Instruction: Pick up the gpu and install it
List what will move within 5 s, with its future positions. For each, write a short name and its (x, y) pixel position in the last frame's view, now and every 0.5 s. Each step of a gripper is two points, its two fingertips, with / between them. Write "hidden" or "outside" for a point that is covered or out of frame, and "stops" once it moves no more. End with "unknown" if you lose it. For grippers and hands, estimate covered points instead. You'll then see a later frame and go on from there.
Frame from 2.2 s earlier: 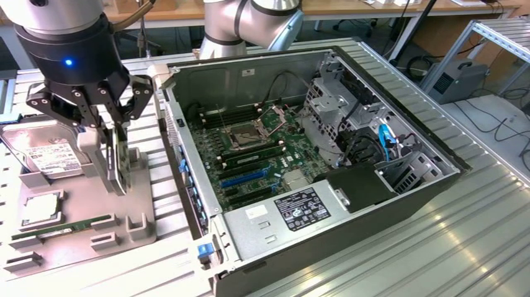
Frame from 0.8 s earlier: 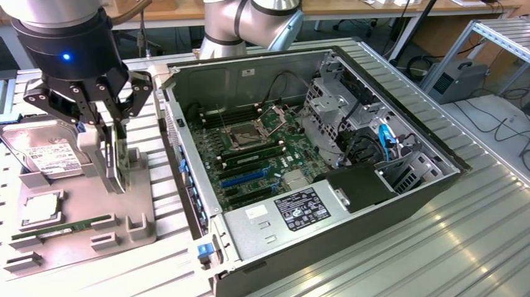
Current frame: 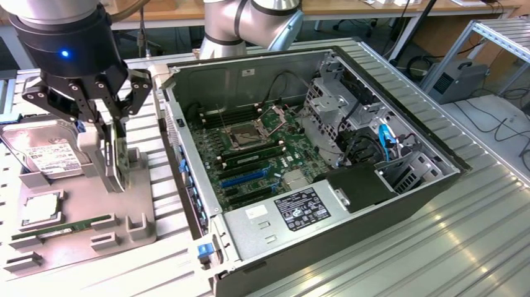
graphics card: (115, 156) (115, 155) (114, 153) (113, 152) (113, 151) (113, 149) (112, 148) (112, 146) (112, 145) stops
gripper: (121, 133)/(107, 135) (121, 132)/(107, 134) (120, 131)/(107, 133) (120, 130)/(106, 132) (119, 129)/(106, 131) (119, 128)/(105, 130) (119, 126)/(105, 128) (118, 125)/(104, 127) (118, 124)/(104, 126) stops

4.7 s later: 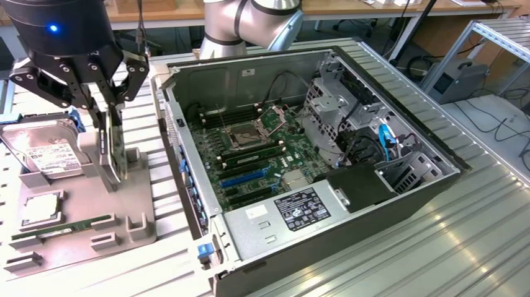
graphics card: (111, 143) (110, 141) (110, 140) (110, 139) (109, 137) (108, 136) (108, 135) stops
gripper: (117, 122)/(103, 124) (116, 120)/(102, 122) (116, 119)/(101, 121) (115, 118)/(101, 119) (115, 116)/(100, 118) (114, 115)/(100, 117) (114, 114)/(99, 116) (114, 113)/(99, 114) stops

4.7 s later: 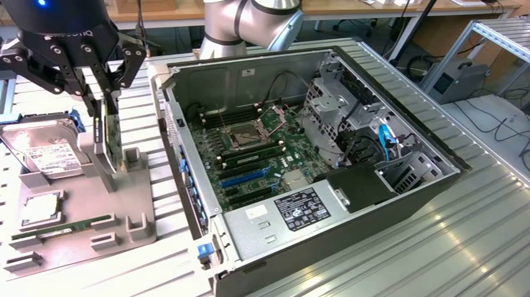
graphics card: (107, 132) (106, 131) (106, 130) (105, 129) (105, 128) (104, 126) (104, 125) stops
gripper: (113, 110)/(98, 112) (112, 109)/(97, 111) (112, 108)/(97, 110) (112, 107)/(96, 108) (111, 105)/(96, 107) (111, 104)/(95, 106) (110, 102)/(95, 104) (110, 101)/(94, 103) stops

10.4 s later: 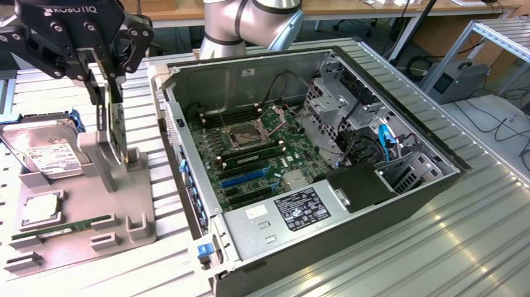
graphics card: (111, 121) (113, 122) (115, 122) (117, 122) (119, 122) (121, 122) (123, 122) (125, 122) (126, 122) stops
gripper: (117, 98)/(101, 100) (118, 99)/(102, 100) (120, 99)/(104, 100) (122, 99)/(106, 100) (123, 98)/(108, 100) (125, 98)/(110, 100) (127, 98)/(111, 100) (129, 98)/(113, 100) (131, 98)/(115, 100) stops

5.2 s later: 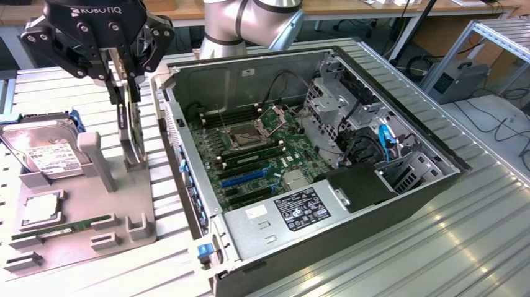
graphics card: (131, 122) (133, 122) (136, 121) (138, 121) (140, 120) (143, 120) (145, 120) (147, 119) (149, 119) stops
gripper: (134, 98)/(119, 100) (137, 98)/(122, 99) (140, 97)/(124, 99) (142, 97)/(127, 99) (145, 97)/(130, 99) (147, 97)/(132, 98) (149, 96)/(134, 98) (151, 96)/(136, 98) (152, 96)/(137, 98) stops

